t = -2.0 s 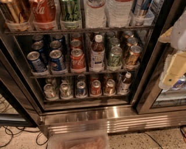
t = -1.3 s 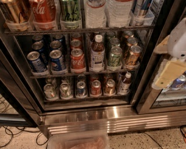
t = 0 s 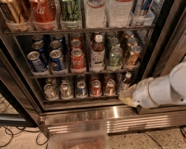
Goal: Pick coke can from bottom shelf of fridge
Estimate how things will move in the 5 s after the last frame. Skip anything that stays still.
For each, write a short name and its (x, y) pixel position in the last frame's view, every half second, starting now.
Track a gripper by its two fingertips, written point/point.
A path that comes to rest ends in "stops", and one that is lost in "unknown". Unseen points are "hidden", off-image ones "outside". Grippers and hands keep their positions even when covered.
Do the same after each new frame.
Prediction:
robot gripper with yellow fingers: (119, 98)/(121, 93) (116, 99)/(118, 95) (109, 106)/(111, 102) (104, 113)/(106, 109) (103, 112)/(105, 108) (101, 112)/(104, 108) (98, 110)/(101, 106) (97, 107)/(100, 104) (96, 106)/(99, 103) (96, 104)/(98, 101) (95, 102)/(98, 99)

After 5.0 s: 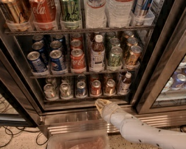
robot gripper with yellow fingers: (95, 102)/(98, 99) (94, 101)/(100, 95) (89, 103)/(103, 88) (86, 106)/(106, 84) (85, 100)/(101, 83) (86, 97)/(97, 83) (85, 99)/(100, 80) (86, 98)/(101, 80) (87, 97)/(101, 79) stops

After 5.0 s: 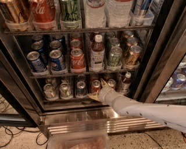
red coke can: (96, 88) (96, 88) (96, 88) (95, 87) (94, 87) (94, 87) (94, 88) (95, 93) (94, 97) (92, 100) (89, 101)
red coke can: (94, 80) (94, 80) (94, 80) (93, 80) (93, 79) (94, 79) (94, 81) (95, 85) (95, 87) stops
robot gripper with yellow fingers: (88, 95)/(101, 78) (88, 94)/(102, 78) (89, 93)/(102, 78) (89, 91)/(101, 79) (88, 91)/(99, 80) (87, 90)/(98, 80) (88, 90)/(99, 80) (88, 96)/(99, 85) (86, 99)/(97, 88) (85, 102)/(95, 90) (83, 103)/(93, 90)

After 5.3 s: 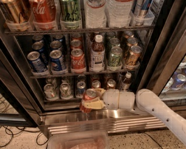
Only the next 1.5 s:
red coke can: (87, 101) (88, 113) (87, 117) (86, 119)
robot gripper with yellow fingers: (82, 103)/(92, 90) (82, 116)/(89, 102) (81, 120)/(88, 105) (79, 124)/(87, 108)

